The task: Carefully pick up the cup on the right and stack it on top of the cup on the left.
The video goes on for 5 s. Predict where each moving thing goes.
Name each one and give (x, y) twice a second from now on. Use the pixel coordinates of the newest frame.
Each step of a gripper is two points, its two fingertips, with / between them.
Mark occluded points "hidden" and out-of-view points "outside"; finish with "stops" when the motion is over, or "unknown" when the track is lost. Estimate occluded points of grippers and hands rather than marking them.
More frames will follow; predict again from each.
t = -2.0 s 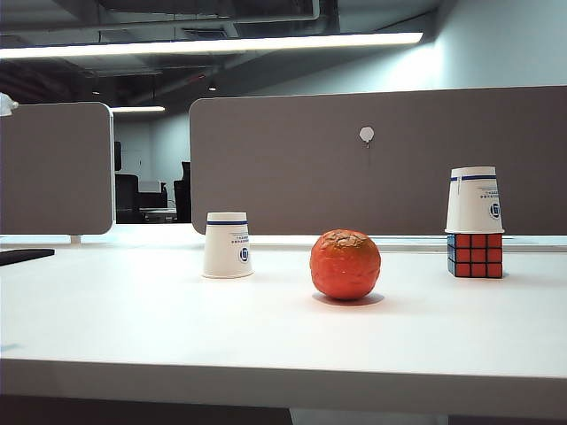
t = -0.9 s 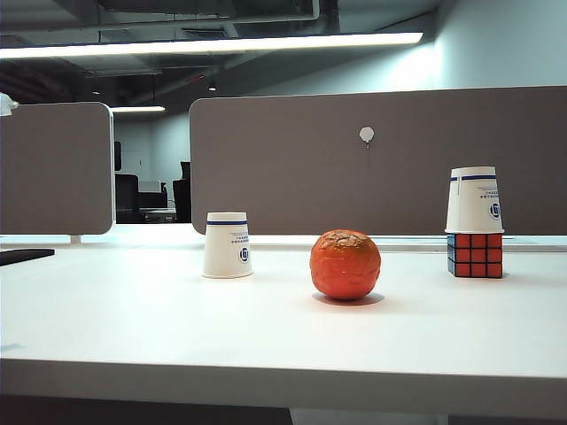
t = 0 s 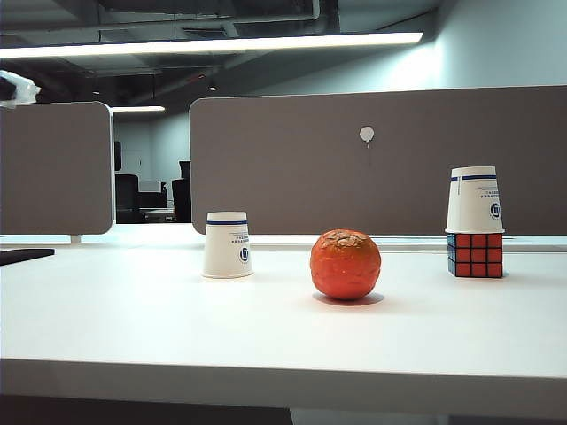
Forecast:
robot's left gripper: (5, 91)/(5, 91) (3, 68)/(3, 68) (3, 63)/(3, 63) (3, 63)/(3, 63) (3, 62)/(3, 62) (3, 61)/(3, 61) (3, 54)/(3, 54) stops
robot's right gripper: outside outside (498, 37)/(500, 37) (474, 60)/(513, 60) (458, 90)/(515, 88) (452, 104)/(512, 100) (453, 123)/(512, 118) (460, 129)/(519, 123) (466, 139)/(518, 134) (467, 139)/(512, 134) (459, 153)/(504, 149)

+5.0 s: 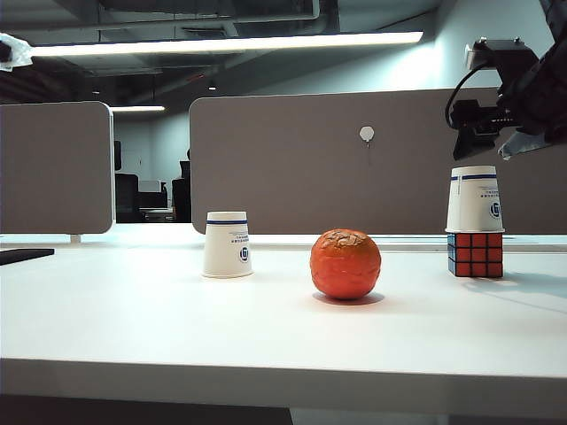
robot's right gripper: (459, 155)/(504, 151) (456, 154)/(496, 151) (457, 154)/(495, 151) (449, 146)/(503, 141) (456, 153)/(513, 147) (455, 167)/(511, 161) (452, 168)/(507, 162) (450, 157)/(504, 151) (455, 164)/(510, 158) (452, 164)/(506, 158) (452, 163)/(505, 158)

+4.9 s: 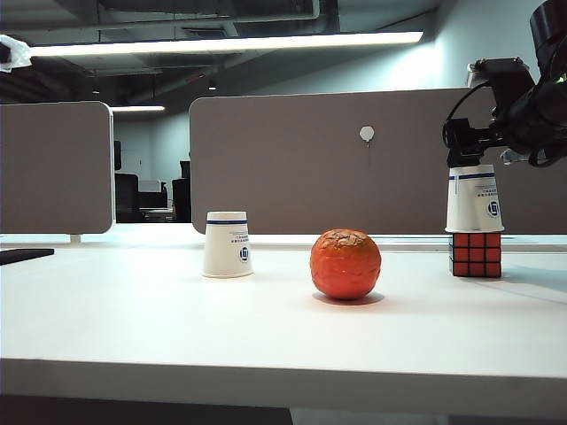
robot's right gripper: (452, 163)/(505, 158) (451, 160)/(504, 155) (444, 159)/(496, 155) (443, 168)/(495, 164) (444, 179)/(495, 175) (451, 178)/(488, 176) (451, 178)/(488, 176) (443, 174)/(494, 171) (442, 170)/(494, 167) (442, 171)/(493, 168) (442, 185)/(494, 181)

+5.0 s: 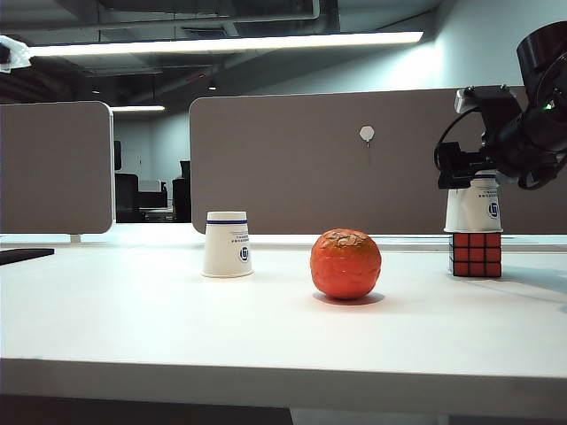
white paper cup with blue stripe: (472, 200) (473, 200) (479, 199) (475, 197) (458, 185) (425, 170) (338, 162) (275, 128) (261, 153) (240, 158) (235, 171)
robot's right gripper: (443, 185)/(494, 180) (445, 181)/(497, 176) (452, 178)/(494, 174) (460, 178)/(485, 176) (449, 172)/(473, 170) (410, 145)/(432, 144) (324, 133)/(345, 134) (262, 91)/(284, 93) (250, 129)/(271, 131) (224, 127)/(245, 129) (214, 144)/(235, 145)

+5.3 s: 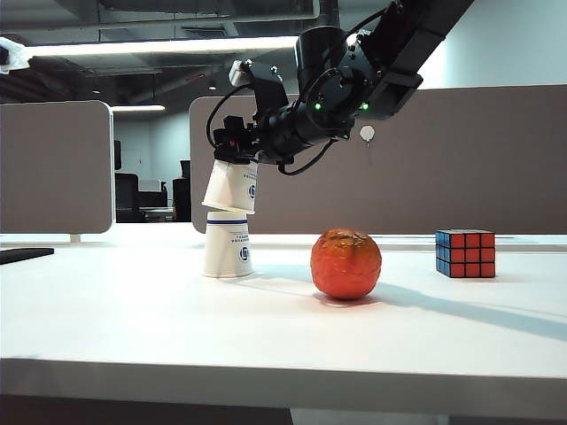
white paper cup with blue stripe: (232, 181) (232, 189) (232, 197) (232, 201) (227, 205) (221, 224) (220, 231) stops
robot's right gripper: (218, 154)/(239, 155) (219, 166)/(240, 167) (219, 171)/(240, 171) (219, 181)/(240, 182) (213, 185)/(234, 185) (195, 203)/(231, 204) (193, 202)/(232, 203) (192, 212)/(236, 213) (196, 167)/(241, 170) (241, 119)/(286, 122) (283, 88)/(329, 89)

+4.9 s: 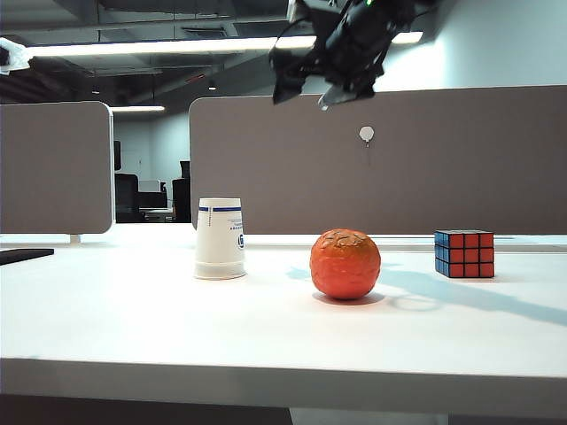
robot's right gripper: (277, 100)/(322, 102) (322, 51)/(371, 44) outside outside outside outside outside outside outside outside outside

